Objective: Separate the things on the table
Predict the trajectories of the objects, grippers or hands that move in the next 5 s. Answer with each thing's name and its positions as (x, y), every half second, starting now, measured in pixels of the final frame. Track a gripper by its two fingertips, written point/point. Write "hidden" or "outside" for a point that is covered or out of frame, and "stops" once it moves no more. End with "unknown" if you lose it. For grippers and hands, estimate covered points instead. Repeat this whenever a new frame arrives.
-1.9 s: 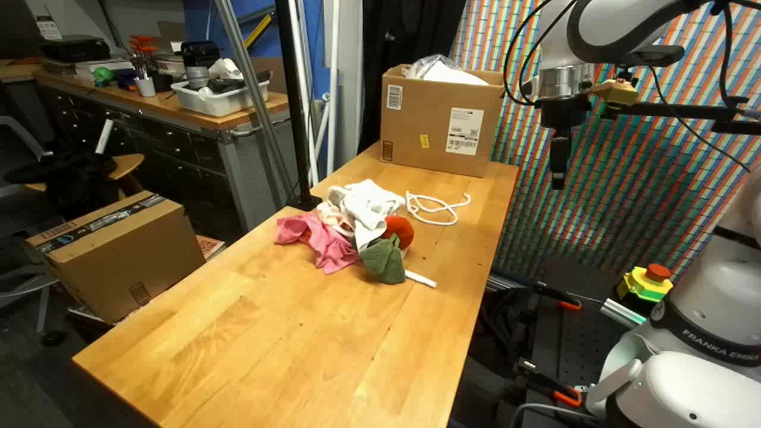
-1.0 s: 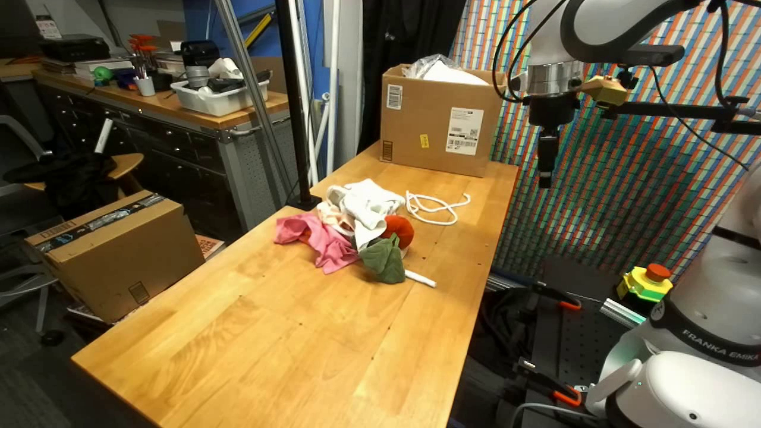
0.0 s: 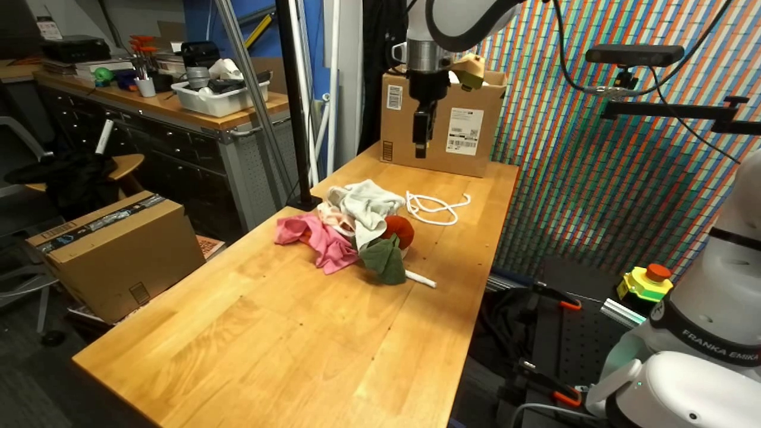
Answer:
white towel: (365, 207) (365, 207) (365, 207) (365, 207) (365, 208) (366, 206) (366, 190) (364, 162) (354, 149) (319, 185) (259, 240)
gripper: (427, 138)/(421, 156) (386, 160)/(375, 175) (370, 184)/(359, 199) (373, 201)/(364, 217) (372, 207)/(367, 220) (372, 206)/(371, 210) (371, 181)/(369, 184) (372, 145)/(370, 148) (362, 126)/(361, 130) (331, 157)/(331, 162) (272, 212)/(270, 218)

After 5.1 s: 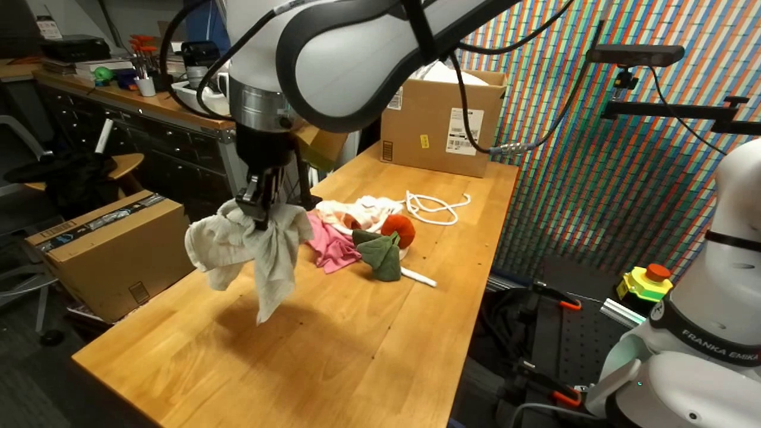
white towel: (251, 247) (226, 296) (232, 331) (235, 334) stops
pale peach cloth: (357, 215) (357, 215) (357, 215) (357, 215) (357, 215) (357, 215) (357, 215) (357, 215) (357, 215) (355, 207) (355, 184)
red plush radish with green leaves: (385, 246) (385, 246) (385, 246) (385, 246) (385, 246) (385, 246) (385, 246) (385, 246) (386, 246) (385, 238) (379, 220)
thick white rope: (376, 245) (376, 245) (376, 245) (376, 245) (376, 245) (376, 245) (376, 245) (376, 245) (376, 244) (375, 237) (367, 220)
gripper: (266, 219)/(263, 225) (238, 267)/(232, 272) (241, 284)/(225, 297) (262, 258)/(227, 285) (320, 213)/(296, 236) (358, 194)/(337, 214) (370, 199)/(352, 220) (375, 205)/(360, 226) (375, 212)/(366, 226) (368, 205)/(366, 209) (368, 168)/(365, 171)

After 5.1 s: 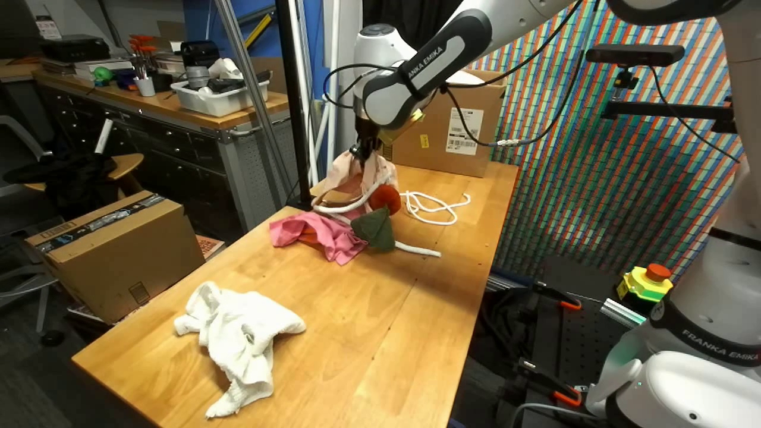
pale peach cloth: (356, 181) (368, 154) (370, 130) (383, 130) (397, 130) (411, 137) (418, 149) (415, 156) (407, 166) stops
red plush radish with green leaves: (378, 218) (384, 188) (390, 162) (399, 160) (408, 159) (421, 167) (438, 184) stops
gripper: (369, 164)/(366, 166) (375, 131)/(371, 133) (379, 104)/(375, 105) (394, 83)/(389, 83) (407, 85)/(402, 85) (426, 108)/(422, 107) (437, 119)/(418, 118) (429, 120)/(402, 123) (414, 122)/(386, 126) (418, 140)/(390, 148) (445, 160)/(421, 172)

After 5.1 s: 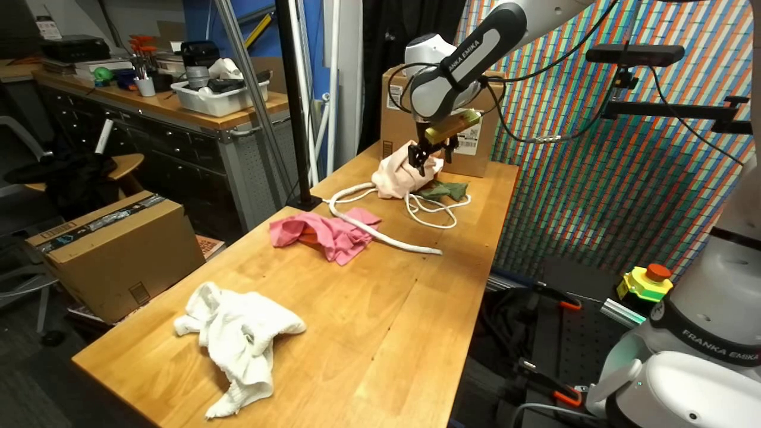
red plush radish with green leaves: (439, 184) (439, 184) (439, 185) (439, 185) (438, 185) (437, 184) (436, 184) (435, 180) (431, 168) (425, 147) (403, 143)
thin white cord: (430, 209) (430, 209) (430, 209) (429, 208) (429, 207) (429, 206) (429, 206) (429, 204) (427, 200) (421, 190) (417, 192)
gripper: (448, 161)/(424, 174) (457, 174)/(435, 187) (460, 184)/(439, 196) (462, 186)/(442, 197) (456, 192)/(437, 202) (450, 193)/(439, 199) (447, 194)/(440, 197) (443, 194)/(442, 194) (436, 178)/(435, 178) (429, 148)/(428, 149) (421, 128)/(420, 128)

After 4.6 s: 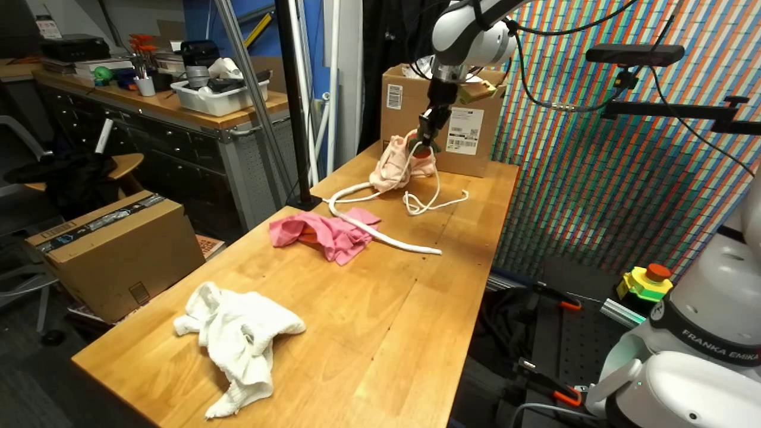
red plush radish with green leaves: (423, 143) (398, 143) (373, 143) (362, 177) (361, 234) (361, 277) (362, 312) (362, 346) (364, 377) (362, 395) (388, 407)
thin white cord: (420, 188) (416, 193) (413, 198) (410, 209) (407, 224) (406, 241) (407, 260) (408, 279) (410, 296) (413, 318) (415, 325)
gripper: (428, 143)/(427, 144) (417, 125)/(416, 126) (395, 133)/(394, 134) (385, 176)/(385, 178) (392, 226)/(394, 227) (408, 267)/(411, 268) (413, 304)/(417, 305) (401, 334)/(404, 336) (409, 360)/(413, 362) (406, 365)/(415, 369) (386, 339)/(417, 355)

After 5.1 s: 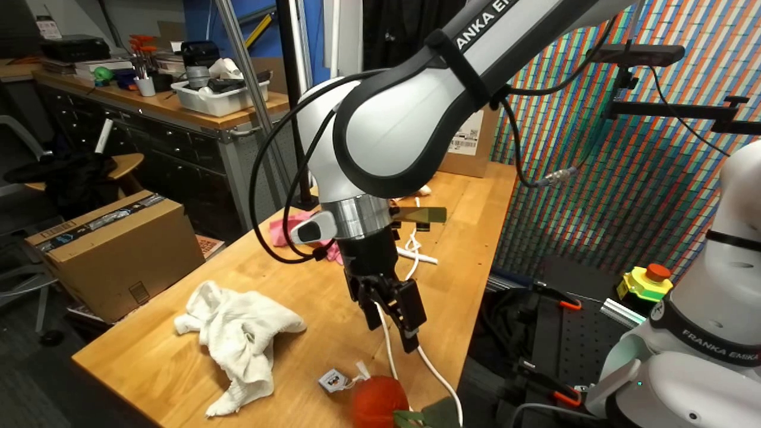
gripper: (379, 326)/(412, 346) (352, 271)/(375, 296) (348, 235)/(357, 263) (354, 223)/(354, 250) (355, 223)/(352, 250) (344, 215)/(337, 240) (349, 210)/(339, 233) (356, 204)/(344, 227) (362, 208)/(351, 230) (361, 215)/(354, 230) (358, 218)/(356, 222)

